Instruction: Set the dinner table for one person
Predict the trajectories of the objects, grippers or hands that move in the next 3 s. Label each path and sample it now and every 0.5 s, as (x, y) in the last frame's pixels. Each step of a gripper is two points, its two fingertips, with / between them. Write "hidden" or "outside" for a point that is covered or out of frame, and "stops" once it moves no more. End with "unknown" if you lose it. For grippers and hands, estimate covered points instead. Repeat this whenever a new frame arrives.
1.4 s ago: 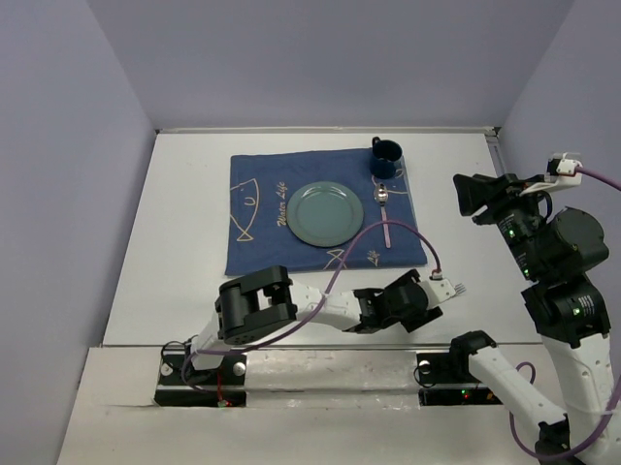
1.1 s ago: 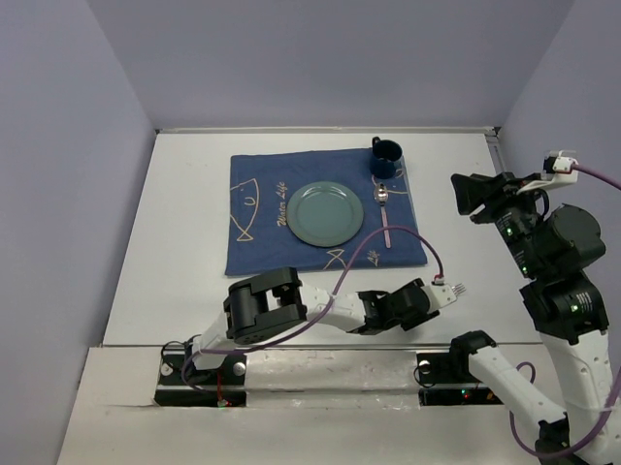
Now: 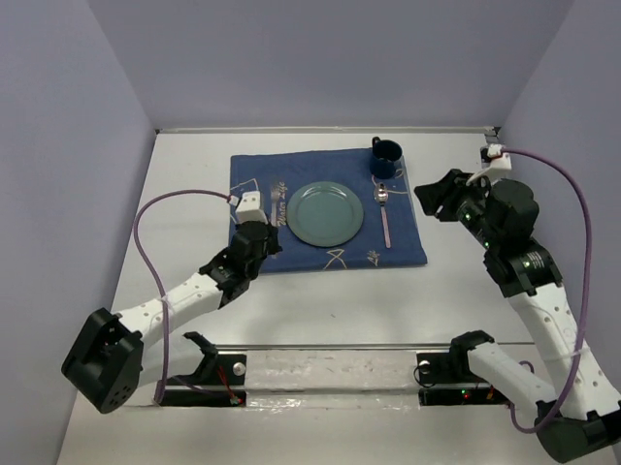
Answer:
fork with pink handle: (274, 217) (265, 237) (269, 233) (272, 231) stops
robot's left gripper: (274, 228)/(274, 228) (265, 246)/(265, 246) (271, 235)/(271, 235) (273, 233)/(273, 233) (271, 233)/(276, 233) (251, 210)/(282, 204) (203, 182)/(235, 179)
robot's right gripper: (415, 187)/(429, 187) (405, 195)/(417, 196) (400, 199)/(412, 200) (399, 199)/(410, 199) (398, 201)/(409, 201) (393, 196)/(418, 197) (414, 189)/(441, 185)

